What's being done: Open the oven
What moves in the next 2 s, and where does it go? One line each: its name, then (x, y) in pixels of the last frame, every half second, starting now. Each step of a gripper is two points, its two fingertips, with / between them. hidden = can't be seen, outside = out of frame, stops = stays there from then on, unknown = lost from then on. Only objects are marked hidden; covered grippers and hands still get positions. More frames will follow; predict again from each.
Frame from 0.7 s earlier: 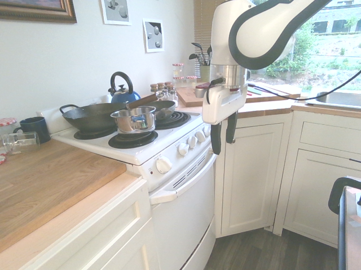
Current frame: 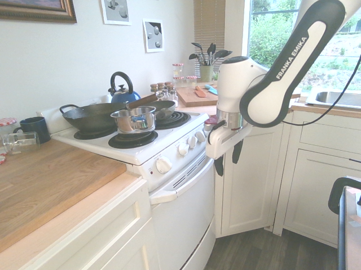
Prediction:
robot gripper: (221, 176)/(235, 163) (202, 177)/(214, 165) (198, 180)/(210, 168) (194, 183)/(206, 171) (191, 185)/(202, 173)

